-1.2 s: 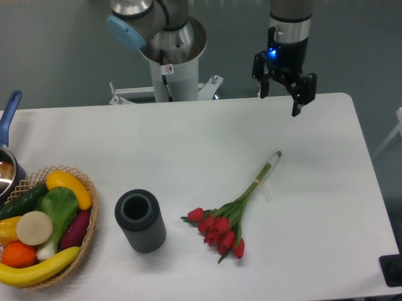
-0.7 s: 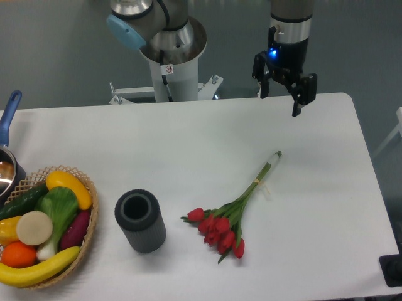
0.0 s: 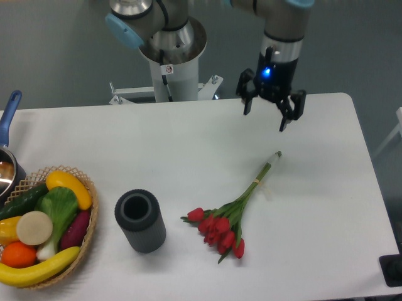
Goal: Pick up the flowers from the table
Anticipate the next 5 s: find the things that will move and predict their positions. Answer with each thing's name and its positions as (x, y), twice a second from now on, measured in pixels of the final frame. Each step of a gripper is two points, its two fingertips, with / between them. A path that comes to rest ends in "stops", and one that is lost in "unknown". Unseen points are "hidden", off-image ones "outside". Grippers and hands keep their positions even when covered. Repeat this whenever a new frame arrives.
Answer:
bouquet of red tulips: (229, 213) (229, 213) (229, 213) (229, 213) (229, 213) (229, 213) (227, 212) (227, 210) (225, 202) (222, 189) (224, 170)
gripper: (282, 127)/(249, 113) (254, 167)/(222, 150) (251, 192)/(221, 174) (257, 207)/(228, 190) (252, 210)/(224, 192) (250, 213)/(222, 195) (240, 210)/(227, 201) (238, 208)/(231, 203) (243, 199)/(234, 195) (237, 183)/(226, 179) (241, 171)/(230, 165)

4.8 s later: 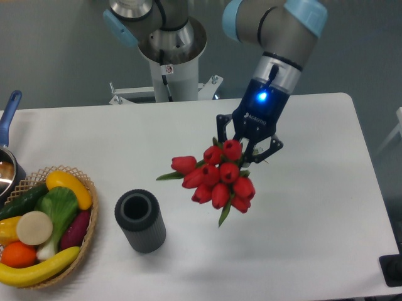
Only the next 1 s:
bouquet of red tulips: (220, 177) (232, 156) (233, 154)
gripper: (234, 177)/(223, 171) (244, 165)/(233, 159) (245, 164)/(234, 158)

